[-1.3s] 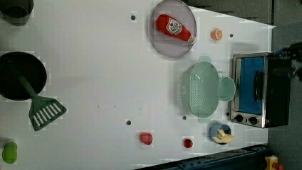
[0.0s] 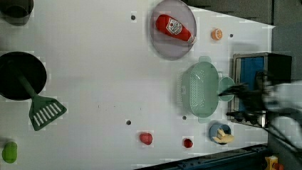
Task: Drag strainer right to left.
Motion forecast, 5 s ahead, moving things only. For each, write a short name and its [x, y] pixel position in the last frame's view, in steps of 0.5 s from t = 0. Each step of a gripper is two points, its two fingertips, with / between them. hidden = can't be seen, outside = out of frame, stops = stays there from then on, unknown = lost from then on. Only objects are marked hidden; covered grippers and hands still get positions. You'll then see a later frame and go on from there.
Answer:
green oval strainer: [199, 89] [199, 89] [199, 89] [193, 89] [187, 89] [175, 90] [160, 90] [145, 90] [134, 90] [125, 89] [122, 89]
black robot gripper: [218, 95]/[226, 114] [203, 85]/[208, 104] [191, 75]/[193, 95] [184, 78]/[185, 98] [177, 81]/[177, 101] [165, 82]/[164, 102] [149, 82]/[149, 102] [134, 82]/[134, 102] [122, 81]/[122, 102] [114, 80]/[113, 101] [147, 70]/[149, 93]

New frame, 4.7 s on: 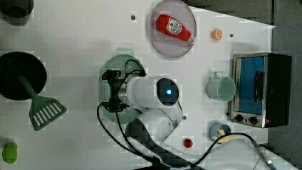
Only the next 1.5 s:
black robot gripper: [111, 79]/[111, 101] [175, 63]/[178, 87] [238, 47]/[244, 74] outside

